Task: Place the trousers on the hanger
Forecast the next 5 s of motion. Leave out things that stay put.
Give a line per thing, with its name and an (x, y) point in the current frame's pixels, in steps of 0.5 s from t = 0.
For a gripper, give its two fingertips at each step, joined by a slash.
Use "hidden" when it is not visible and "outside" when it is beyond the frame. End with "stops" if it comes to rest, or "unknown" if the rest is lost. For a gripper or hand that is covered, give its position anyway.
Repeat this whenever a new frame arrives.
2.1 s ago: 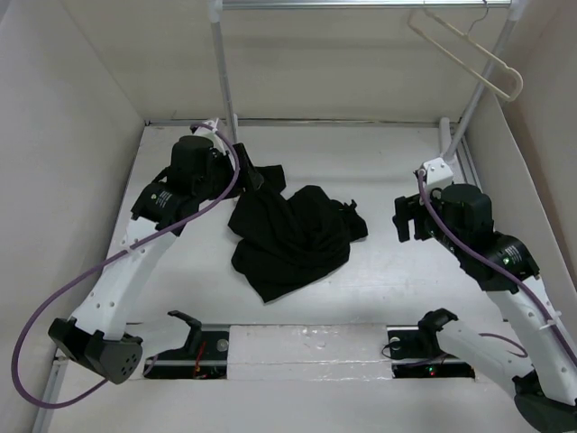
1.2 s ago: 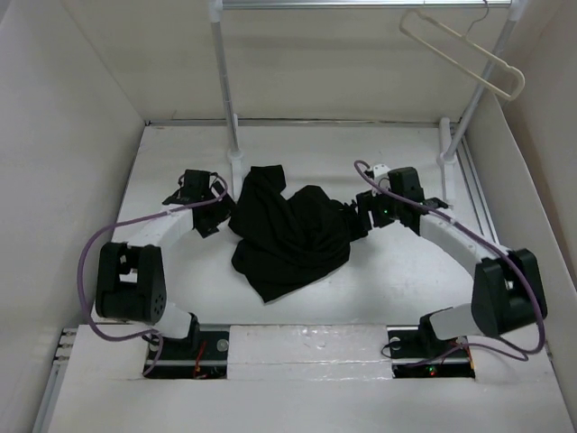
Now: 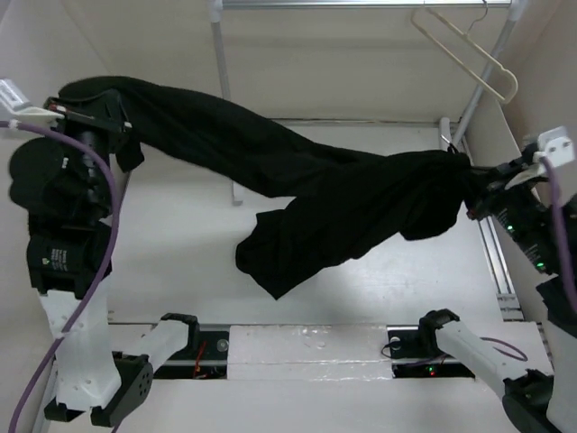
black trousers: (299, 180) (322, 250) (313, 251) (310, 251) (311, 251) (310, 243) (311, 224) (317, 223) (313, 223) (310, 216) (305, 216)
robot's left gripper: (126, 97)/(128, 95) (195, 233)/(198, 230) (156, 226)/(177, 199) (161, 206)/(178, 188) (168, 198)/(170, 197) (166, 196)/(168, 195) (144, 160)/(145, 158) (143, 164)/(145, 163) (156, 164)/(162, 157) (211, 183)/(214, 182) (267, 304)/(273, 302)
robot's right gripper: (453, 163)/(453, 163) (434, 236)/(434, 236) (426, 216)/(438, 215) (394, 221)/(406, 218) (390, 222)/(411, 224) (385, 209)/(385, 209) (416, 189)/(416, 189) (416, 182)/(416, 182) (382, 148)/(387, 148) (381, 181)/(381, 181) (384, 231)/(390, 229)

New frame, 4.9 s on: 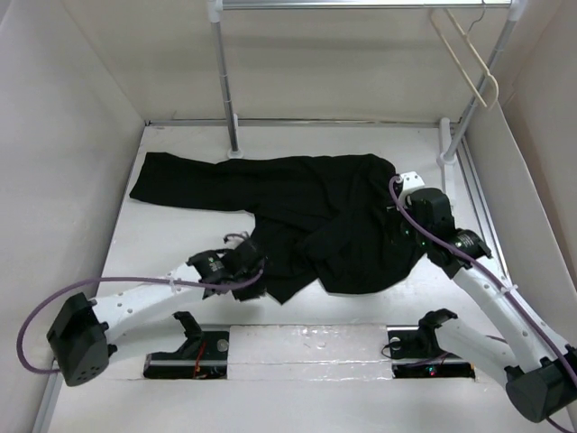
black trousers: (305, 216) (305, 216) (301, 214) (291, 213) (286, 219) (287, 221) (302, 227) (308, 229) stops
robot's left gripper: (259, 294)/(264, 292) (274, 303)/(286, 299) (273, 281)/(275, 281) (224, 218)/(226, 217) (224, 248)/(248, 235) (239, 218)/(264, 208) (217, 205)/(239, 193) (189, 222)/(208, 205) (193, 270)/(209, 250) (195, 273)/(206, 256) (198, 253)/(199, 252)
robot's right gripper: (385, 226)/(389, 225) (382, 235)/(391, 233) (382, 244)/(390, 241) (390, 239)/(406, 237) (405, 237)/(426, 238) (413, 241)/(415, 242) (458, 242)/(458, 242) (432, 196)/(455, 205) (377, 215)/(396, 210) (373, 219)/(391, 211) (372, 217)/(391, 208)

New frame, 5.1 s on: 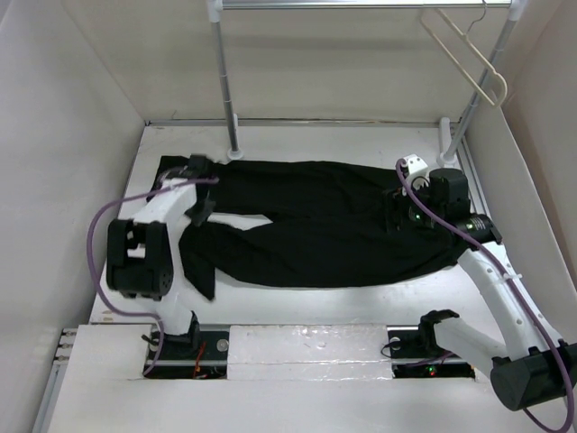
robot's left gripper: (202, 223)/(203, 222) (191, 238)/(209, 221) (190, 273)/(196, 250) (196, 265)/(197, 244) (185, 253)/(184, 251) (139, 241)/(139, 239) (132, 218)/(133, 216) (161, 204)/(162, 202) (160, 207)/(161, 205) (158, 208)/(159, 206) (150, 214)/(151, 213)
robot's right gripper: (372, 217)/(391, 209) (372, 218)/(390, 209) (366, 221)/(384, 212) (363, 227)/(380, 216) (363, 230)/(380, 219) (376, 238)/(392, 230) (426, 251)/(436, 253) (433, 264)/(447, 275) (434, 250)/(449, 258) (439, 255)/(450, 262) (445, 256)/(445, 256)

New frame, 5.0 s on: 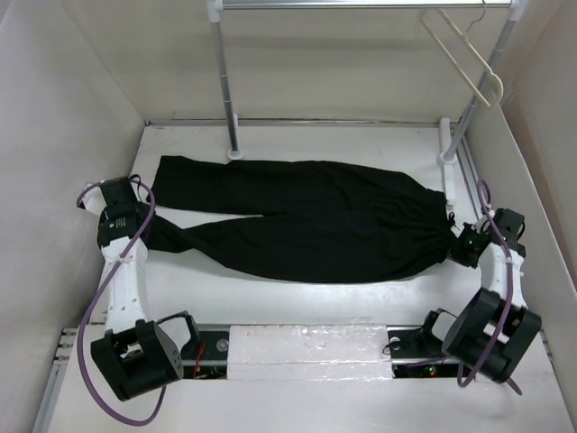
black trousers: (305, 219) (289, 198) (288, 195) (286, 190) (288, 189) (290, 189) (290, 189) (290, 189) (290, 189) (290, 189) (293, 199)
robot's left gripper: (146, 215)/(147, 213) (127, 190)/(128, 188) (134, 171)/(135, 169) (135, 148)/(136, 146) (143, 142)/(144, 140) (146, 156)/(159, 139) (149, 217)/(156, 198) (160, 216)/(161, 197) (160, 201)/(160, 196) (158, 202)/(159, 200) (154, 205)/(154, 204)
robot's right gripper: (444, 254)/(444, 254) (434, 213)/(434, 213) (434, 186)/(434, 186) (428, 174)/(428, 174) (426, 170)/(426, 170) (415, 164)/(431, 174) (413, 194)/(413, 194) (398, 204)/(409, 207) (395, 209)/(410, 213) (408, 200)/(422, 214) (423, 207)/(423, 207)

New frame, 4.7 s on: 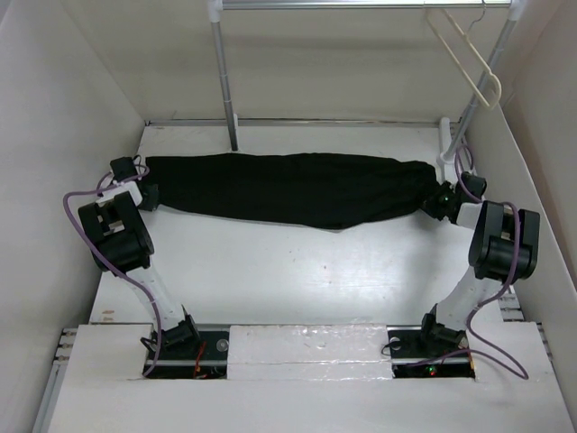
black trousers: (290, 189) (296, 207) (298, 233) (298, 242) (289, 244) (307, 239) (337, 237) (330, 238) (295, 237) (278, 241) (278, 242)
robot's left gripper: (157, 203)/(158, 202) (150, 215)/(150, 214) (139, 248)/(140, 246) (142, 240)/(154, 219) (249, 221)/(269, 212) (260, 234)/(280, 228) (302, 250)/(323, 250) (232, 173)/(251, 159) (175, 175)/(192, 158) (156, 202)/(175, 185) (216, 238)/(231, 231)
robot's right gripper: (417, 202)/(418, 204) (441, 226)/(441, 226) (445, 264)/(445, 264) (439, 250)/(460, 270) (443, 247)/(463, 267) (444, 244)/(444, 244) (483, 166)/(484, 166) (380, 174)/(380, 174) (247, 186)/(250, 186) (235, 241)/(246, 234) (304, 248)/(311, 242)

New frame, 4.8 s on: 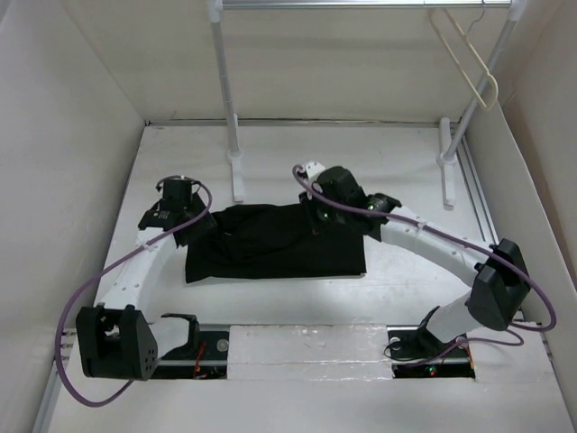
robot's left gripper: (197, 235)/(212, 226) (234, 249)/(247, 247) (228, 257)/(241, 254) (234, 255)/(237, 254) (233, 219)/(235, 219) (212, 210)/(214, 209) (193, 224)/(211, 212) (188, 244)/(202, 229) (202, 253)/(212, 239) (197, 259)/(209, 243) (202, 254)/(203, 252)
robot's right gripper: (300, 223)/(301, 223) (311, 239)/(319, 234) (314, 241)/(322, 236) (318, 235)/(326, 230) (320, 232)/(327, 227) (322, 233)/(329, 228) (331, 234)/(345, 225) (354, 236)/(363, 232) (367, 245)/(381, 241) (368, 245)/(382, 242) (360, 251)/(368, 250)

